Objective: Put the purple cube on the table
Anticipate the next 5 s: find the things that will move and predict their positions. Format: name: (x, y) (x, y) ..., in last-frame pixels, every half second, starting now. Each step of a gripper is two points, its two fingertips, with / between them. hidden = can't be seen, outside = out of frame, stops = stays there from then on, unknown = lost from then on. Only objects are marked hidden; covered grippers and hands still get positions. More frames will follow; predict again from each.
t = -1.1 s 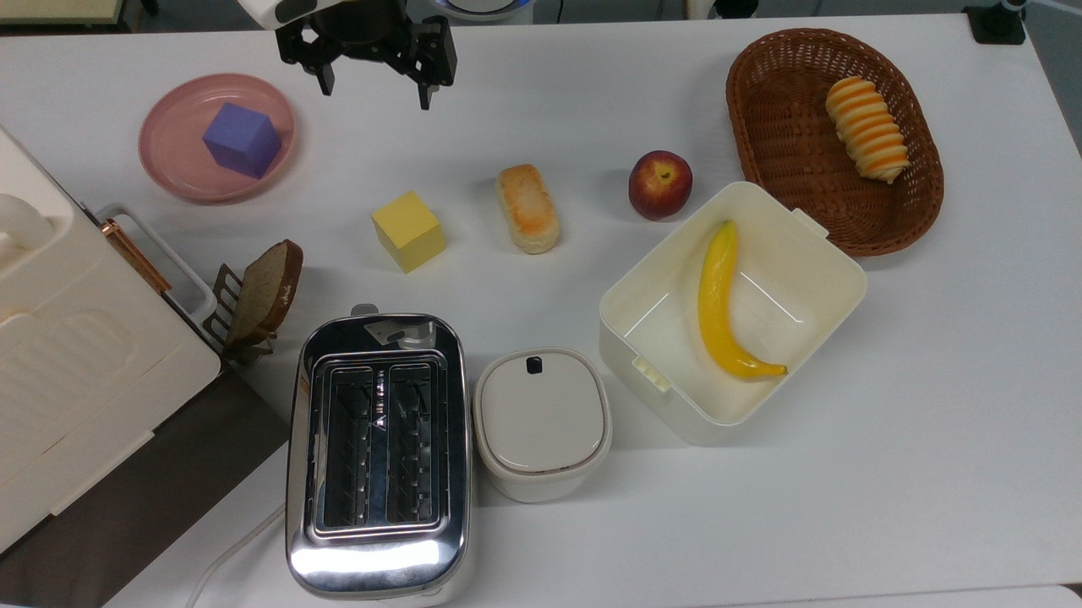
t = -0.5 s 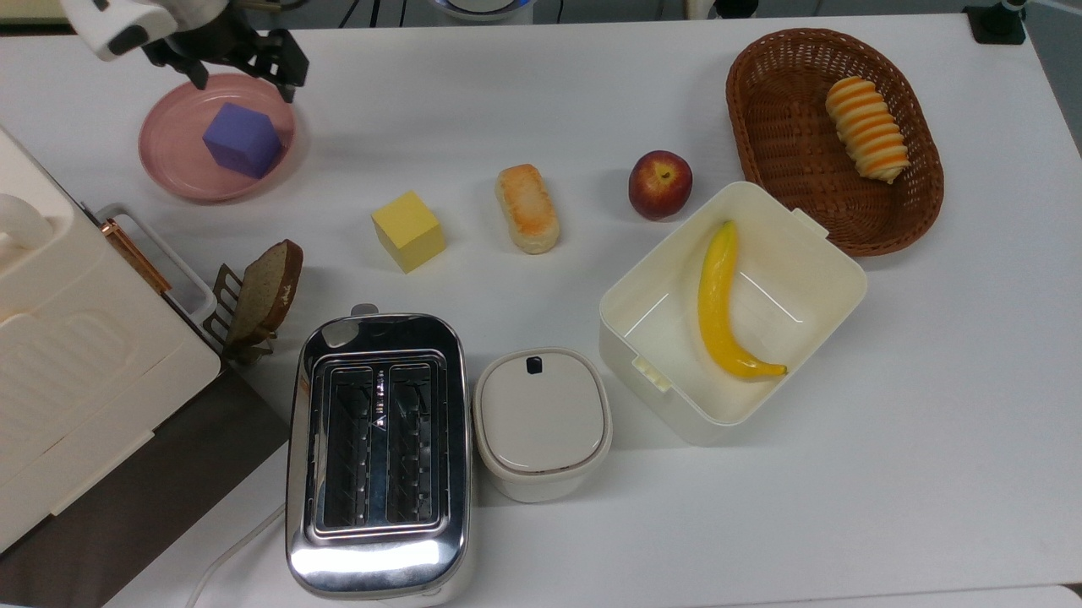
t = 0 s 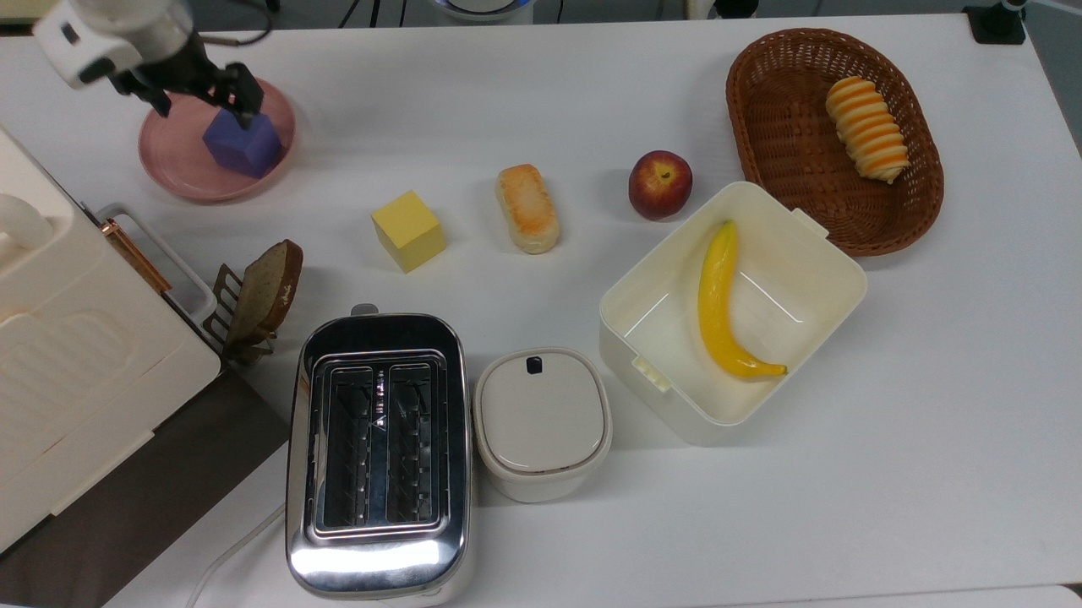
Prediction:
purple cube: (242, 140) (242, 140) (235, 133) (228, 124) (224, 123) (233, 133) (240, 140) (240, 140) (240, 140) (241, 138) (301, 136)
gripper: (169, 109)/(245, 121) (209, 137)/(280, 145) (196, 133)/(266, 143) (185, 127)/(256, 136) (181, 123)/(245, 132) (209, 123)/(262, 128) (326, 152)/(381, 153) (258, 141)/(332, 130) (186, 114)/(257, 94) (212, 139)/(257, 126) (242, 110)/(284, 95)

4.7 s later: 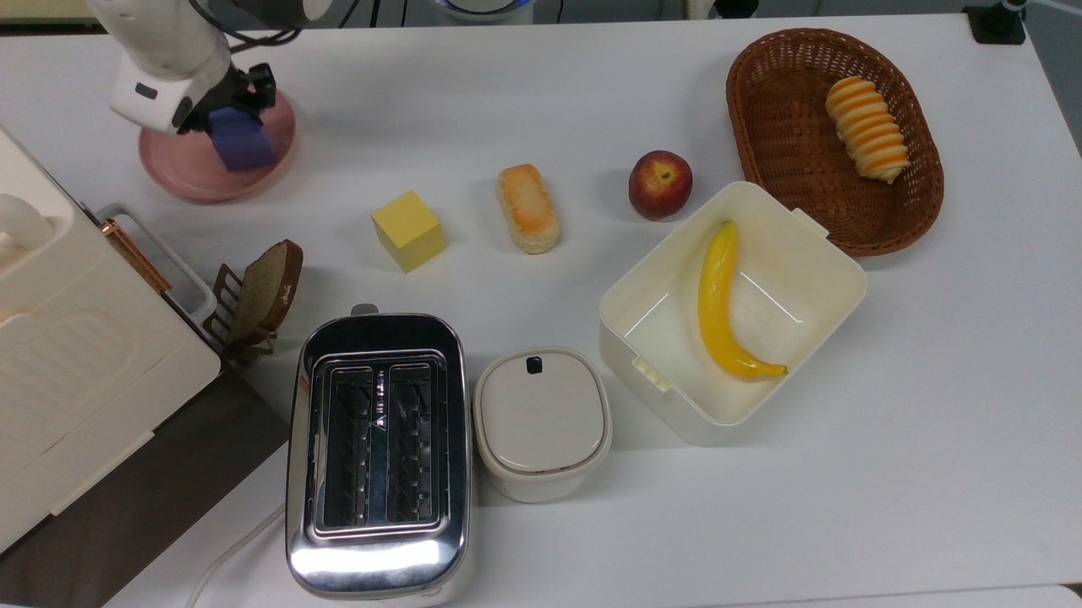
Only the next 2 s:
purple cube: (242, 137) (343, 135) (417, 176) stops
gripper: (216, 131)/(256, 119) (314, 128)/(356, 114) (383, 159)/(447, 147) (416, 161)/(496, 165) (348, 80)/(439, 90)

